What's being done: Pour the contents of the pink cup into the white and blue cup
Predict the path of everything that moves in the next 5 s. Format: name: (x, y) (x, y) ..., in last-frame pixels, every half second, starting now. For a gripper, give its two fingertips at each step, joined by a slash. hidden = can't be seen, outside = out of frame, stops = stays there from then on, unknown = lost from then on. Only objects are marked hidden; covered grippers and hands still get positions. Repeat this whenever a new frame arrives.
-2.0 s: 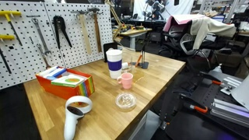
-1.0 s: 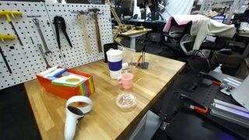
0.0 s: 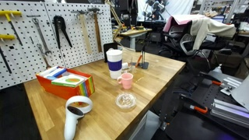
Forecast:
gripper: (133, 25)/(128, 27) (122, 33)/(119, 38) (120, 34)/(118, 40) (110, 54)/(111, 62) (111, 59)/(113, 68) (115, 62)/(117, 71) (116, 78)/(120, 87) (114, 79)/(118, 87) (115, 77)/(120, 86) (119, 75)/(124, 83) (119, 77)/(123, 85)

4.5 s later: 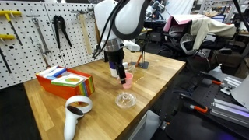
pink cup: (126, 80) (126, 81) (128, 81) (120, 75) (112, 69) (105, 63) (100, 54) (95, 45) (94, 41) (94, 39) (94, 37)
gripper: (119, 75)/(123, 83) (119, 77)/(123, 84) (121, 81)/(123, 85) (121, 82)/(122, 84) (116, 78)/(117, 79) (95, 61)/(96, 62) (83, 45)/(82, 46) (86, 39)/(86, 40) (86, 39)/(86, 40) (85, 37)/(85, 37) (89, 33)/(88, 33)

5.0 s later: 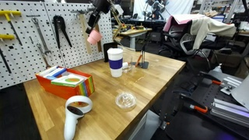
pink cup: (94, 37) (100, 39) (104, 41) (104, 41) (102, 39) (101, 38) (102, 38) (103, 38) (104, 37) (105, 38) (106, 39)
gripper: (89, 33)/(88, 33) (95, 35)/(95, 35) (99, 36)/(99, 37) (99, 37)/(98, 37) (95, 32)/(95, 32) (98, 35)/(97, 35) (97, 33)/(96, 32) (101, 33)/(100, 32) (101, 33)/(100, 33) (102, 33)/(102, 32) (103, 35)/(103, 35)

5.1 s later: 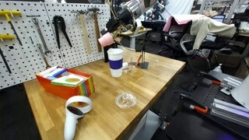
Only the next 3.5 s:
pink cup: (106, 39) (105, 39) (106, 38) (106, 38) (106, 41) (107, 44) (108, 46) (117, 64)
gripper: (103, 36)/(103, 35) (103, 35)/(102, 34) (103, 34)/(102, 33) (104, 34)/(103, 33) (106, 39)/(106, 39) (104, 41)/(103, 41) (102, 41)/(102, 41) (110, 62)/(111, 63)

